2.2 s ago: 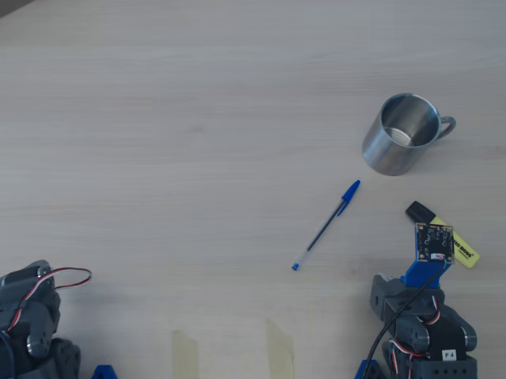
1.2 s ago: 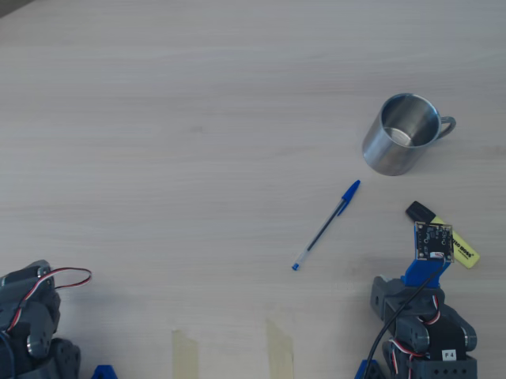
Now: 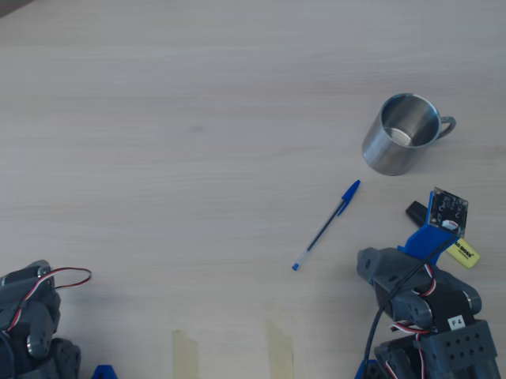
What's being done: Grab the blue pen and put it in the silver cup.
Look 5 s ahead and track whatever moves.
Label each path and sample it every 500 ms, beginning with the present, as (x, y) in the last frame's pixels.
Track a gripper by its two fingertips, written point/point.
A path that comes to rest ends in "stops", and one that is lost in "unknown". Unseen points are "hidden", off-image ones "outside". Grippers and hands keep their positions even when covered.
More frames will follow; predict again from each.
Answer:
gripper: (363, 241)/(378, 264) (355, 222)/(368, 247) (339, 195)/(352, 220) (342, 188)/(353, 213) (347, 191)/(358, 216) (339, 194)/(350, 219) (334, 195)/(345, 219) (333, 197)/(345, 221) (333, 197)/(345, 221) (335, 198)/(340, 209) (336, 202)/(338, 205)

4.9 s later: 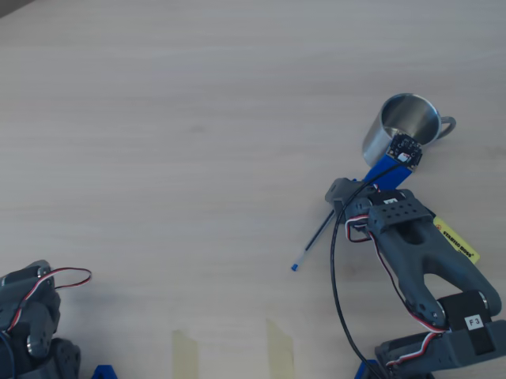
blue ballpoint pen: (325, 225) (325, 230) (324, 236) (321, 238) (318, 234) (309, 211) (312, 186) (330, 161) (360, 138) (391, 116) (429, 99)
gripper: (336, 202)/(338, 206) (337, 204)/(339, 206) (339, 209)/(340, 211) (336, 204)/(337, 206) (331, 198)/(332, 200) (321, 171)/(322, 173) (328, 154)/(329, 156) (349, 126)/(350, 127) (380, 103)/(381, 104) (411, 91)/(412, 91) (451, 78)/(453, 79)

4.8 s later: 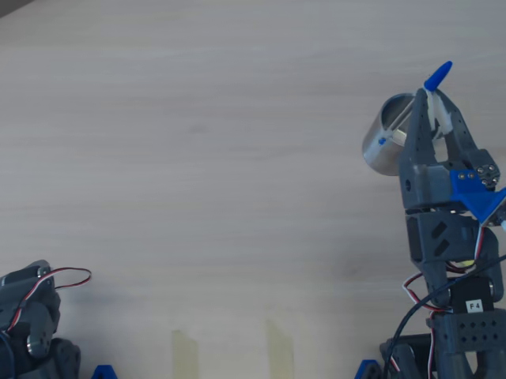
blue ballpoint pen: (415, 103) (451, 93) (460, 89) (455, 66) (458, 41) (431, 39) (421, 50) (420, 58) (417, 72) (414, 90) (412, 102)
gripper: (438, 83)/(440, 84) (470, 77)/(471, 78) (480, 69)/(482, 70) (476, 43)/(477, 44) (479, 18)/(481, 19) (448, 18)/(449, 19) (437, 26)/(438, 27) (435, 35)/(437, 36) (431, 47)/(433, 48) (426, 69)/(427, 70) (428, 85)/(429, 86)

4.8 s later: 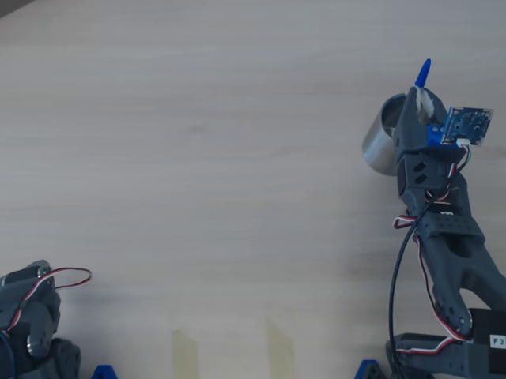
blue ballpoint pen: (412, 99) (412, 106) (412, 112) (407, 105) stops
gripper: (424, 80)/(426, 81) (425, 91)/(426, 92) (423, 94)/(425, 96) (423, 93)/(438, 109) (419, 94)/(444, 120) (416, 88)/(441, 112) (419, 96)/(445, 122) (415, 138)/(437, 163) (413, 156)/(433, 179) (407, 173)/(427, 197) (396, 198)/(416, 224)

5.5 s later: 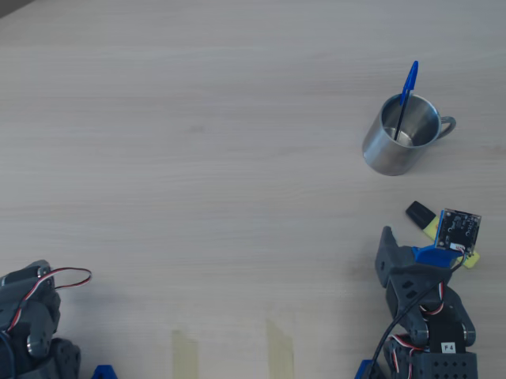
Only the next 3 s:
gripper: (393, 218)/(414, 246) (389, 240)/(411, 270) (386, 264)/(404, 292) (383, 265)/(396, 283) (384, 266)/(384, 267) (371, 268)/(371, 268) (369, 268)/(370, 268)

